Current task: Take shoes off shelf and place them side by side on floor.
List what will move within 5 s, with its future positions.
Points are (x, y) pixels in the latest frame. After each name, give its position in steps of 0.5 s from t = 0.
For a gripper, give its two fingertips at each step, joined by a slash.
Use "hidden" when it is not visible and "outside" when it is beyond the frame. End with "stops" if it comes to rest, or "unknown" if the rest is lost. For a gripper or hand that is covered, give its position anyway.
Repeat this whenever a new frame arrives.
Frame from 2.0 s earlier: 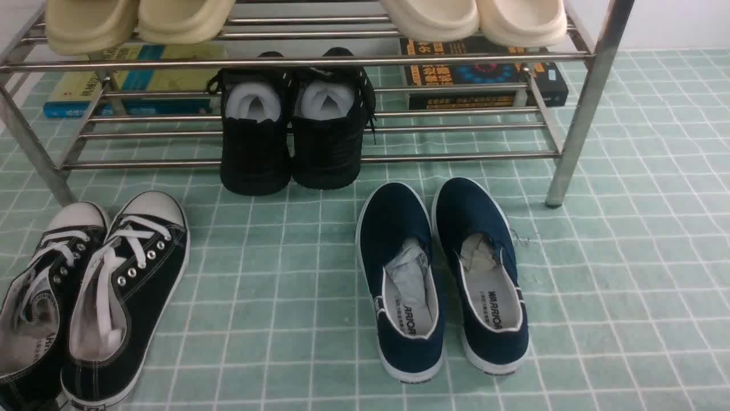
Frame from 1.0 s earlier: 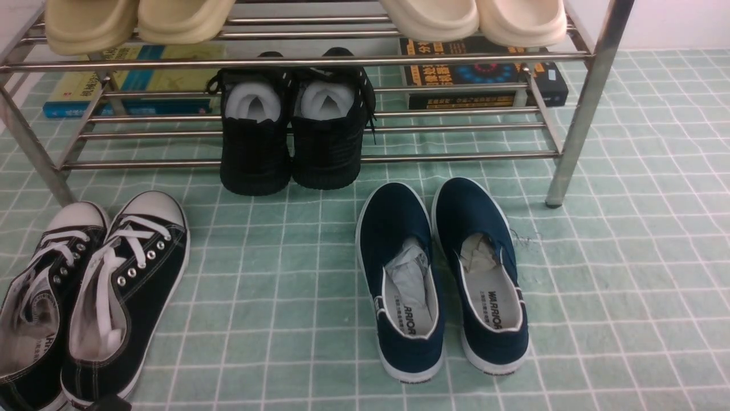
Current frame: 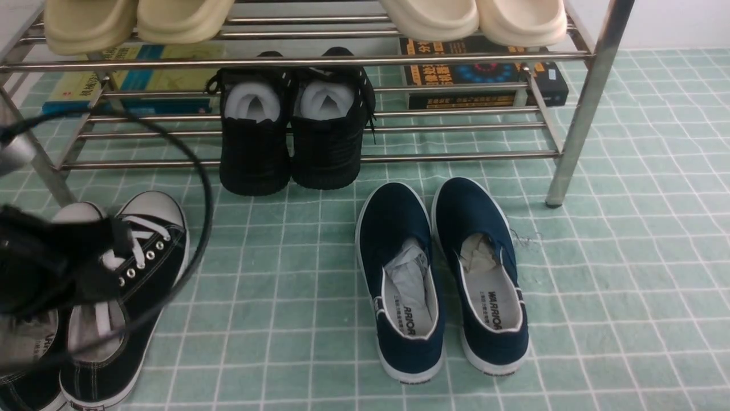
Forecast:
black knit sneaker: (255, 126) (255, 126) (255, 126) (255, 129) (247, 150) (212, 208) (212, 274) (209, 298) (211, 306) stops
robot's left gripper: (111, 289)/(111, 289) (179, 149)/(208, 133) (206, 137)/(235, 111) (222, 142)/(234, 130) (232, 153)/(233, 152) (158, 192)/(160, 191) (173, 273)/(175, 271) (150, 304)/(165, 297) (122, 294)/(156, 282) (20, 284)/(21, 284) outside/(0, 300)
robot's right gripper: outside outside outside outside outside outside outside outside outside outside (708, 342)/(709, 342)

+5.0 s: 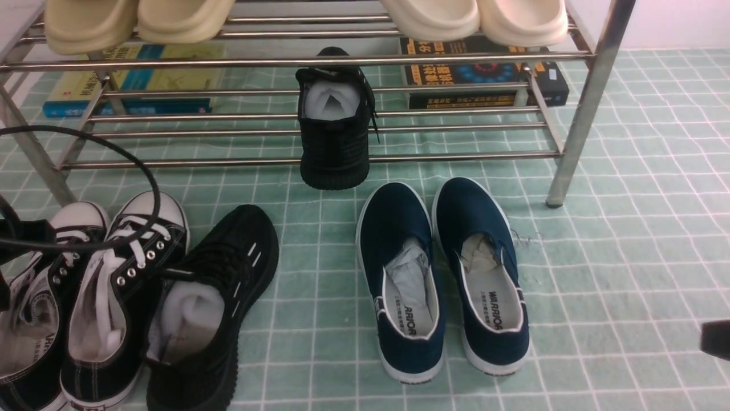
black knit sneaker: (335, 120) (335, 120) (335, 120) (335, 120) (334, 120) (334, 121) (338, 141) (350, 184) (328, 224) (316, 273) (302, 275)
robot's right gripper: (708, 342)/(709, 342) (517, 273)/(518, 273) (361, 167)/(397, 170) (333, 116)/(382, 126) (330, 118)/(370, 129) (333, 114)/(367, 127) (360, 125)/(366, 126) (378, 152)/(386, 151) (331, 179)/(340, 179) (343, 256)/(351, 257) (324, 246)/(332, 247)

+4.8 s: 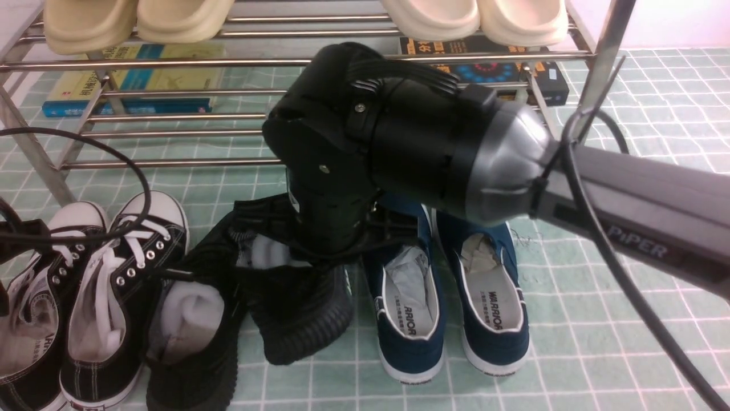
black knit sneaker: (297, 282) (309, 265) (303, 283) (302, 294) (300, 305) stops
robot's right gripper: (319, 255)/(327, 256) (331, 237)/(338, 239) (321, 269)/(329, 271) (306, 286)/(315, 288) (290, 308)/(331, 313) (269, 253)/(319, 249) (297, 304)/(319, 299) (287, 289)/(294, 288) (288, 267)/(322, 260) (325, 130)/(333, 128) (678, 104)/(678, 104)

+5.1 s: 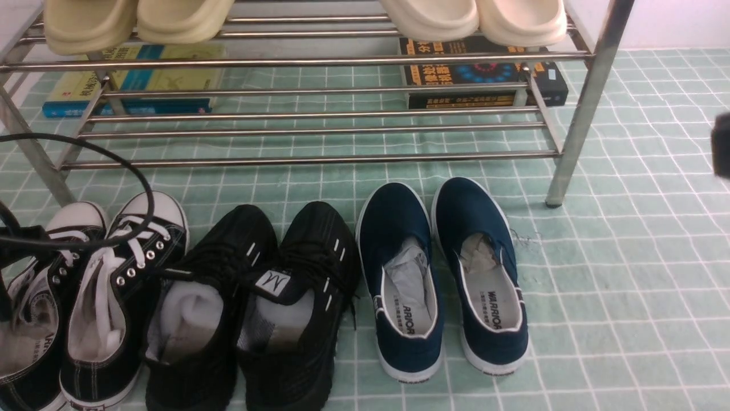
robot's left gripper: outside/(3, 310) outside outside outside outside outside outside outside outside outside outside
robot's right gripper: (712, 148)/(712, 148) (688, 238)/(688, 237) (688, 239)/(688, 237) (717, 310)/(719, 308) outside outside outside stops

